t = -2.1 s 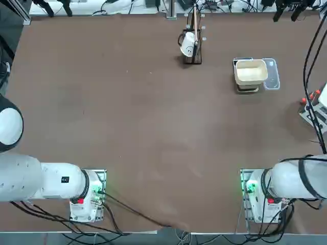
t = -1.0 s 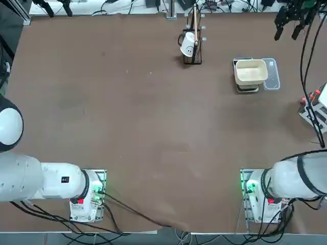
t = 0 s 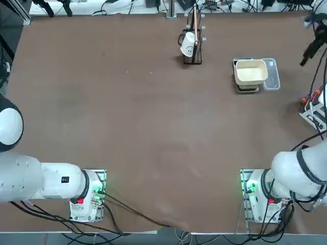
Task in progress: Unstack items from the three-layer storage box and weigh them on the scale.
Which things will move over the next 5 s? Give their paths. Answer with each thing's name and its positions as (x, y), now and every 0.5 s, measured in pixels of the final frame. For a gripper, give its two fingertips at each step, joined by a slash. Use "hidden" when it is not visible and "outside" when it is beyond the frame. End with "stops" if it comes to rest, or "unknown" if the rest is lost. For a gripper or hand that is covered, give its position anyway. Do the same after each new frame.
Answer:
translucent drawer with red knob: (325, 98) (325, 98) (325, 98) (325, 98) (325, 98) (325, 98) (325, 98) (325, 98) (324, 96) (319, 92) (314, 88)
right gripper: (301, 65)/(310, 58) (309, 82)/(312, 75) (311, 94)/(314, 86) (312, 96)/(315, 89) (312, 96)/(315, 89) (313, 95)/(315, 90) (313, 94)/(315, 91) (313, 94)/(315, 91) (311, 92)/(312, 88) (304, 86)/(305, 82) (297, 80)/(299, 76)

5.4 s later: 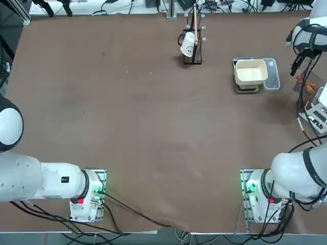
brown toy figure: (308, 86) (308, 86) (308, 86) (308, 86) (308, 86) (309, 85) (315, 80) (296, 62) (280, 66) (264, 70) (252, 72)
right gripper: (292, 76)/(294, 71) (305, 70)/(307, 63) (312, 85)/(315, 77) (306, 86)/(309, 79) (303, 88)/(307, 81) (303, 88)/(306, 83) (308, 81)/(310, 76) (289, 60)/(294, 56) (276, 61)/(283, 59) (262, 62)/(272, 62) (256, 63)/(267, 64)

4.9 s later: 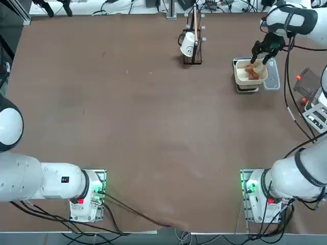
translucent drawer with red knob: (310, 85) (310, 85) (310, 85) (311, 86) (314, 88) (321, 93) (324, 97) stops
right gripper: (252, 63)/(264, 64) (267, 64)/(276, 63) (287, 72)/(289, 66) (291, 82)/(291, 74) (297, 88)/(295, 80) (304, 94)/(302, 85) (308, 98)/(307, 89) (309, 99)/(309, 90) stops

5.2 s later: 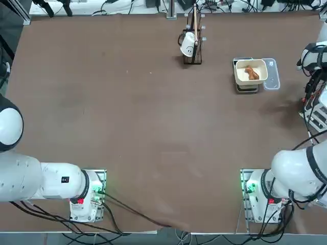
translucent drawer with red knob: (320, 104) (320, 104) (320, 104) (320, 104) (320, 104) (318, 102) (314, 99) (311, 96) (308, 93) (305, 90) (305, 90)
small beige toy pastry: hidden hidden hidden hidden hidden hidden hidden (306, 94) (304, 92) (300, 89) (300, 89)
right gripper: (307, 99)/(307, 92) (308, 101)/(307, 93) (308, 100)/(307, 94) (308, 100)/(307, 95) (308, 100)/(308, 96) (305, 97)/(305, 93) (301, 94)/(301, 89) (297, 91)/(297, 85) (293, 88)/(293, 82) (289, 85)/(289, 79) (292, 81)/(293, 73)

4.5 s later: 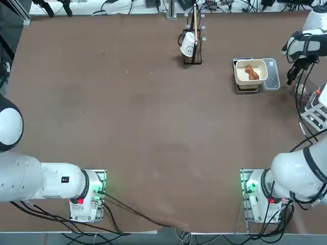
small beige toy pastry: (300, 89) (300, 89) (300, 89) (300, 89) (300, 89) (300, 89) (300, 89) (302, 88) (304, 83) (292, 69) (273, 62)
right gripper: (289, 85)/(289, 79) (292, 81)/(293, 73) (305, 86)/(306, 78) (302, 92)/(304, 84) (300, 93)/(302, 85) (299, 94)/(300, 86) (298, 94)/(299, 87) (300, 92)/(301, 85) (301, 88)/(304, 80) (288, 73)/(294, 68) (269, 65)/(278, 63)

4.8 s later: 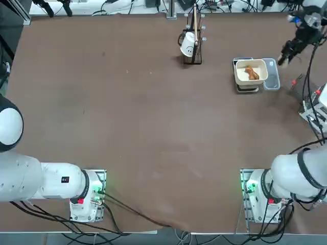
translucent drawer with red knob: (305, 90) (305, 90) (305, 90) (305, 90) (305, 90) (305, 90) (309, 95) (315, 99) (319, 103) stops
small beige toy pastry: (284, 61) (263, 63) (258, 68) stops
right gripper: (279, 65)/(288, 61) (259, 65)/(268, 64) (257, 65)/(268, 65) (271, 67)/(278, 64) (293, 75)/(295, 67) (286, 87)/(286, 79) (293, 93)/(292, 84) (299, 99)/(298, 90) (304, 103)/(303, 94) (303, 102)/(302, 94) (297, 94)/(296, 86)

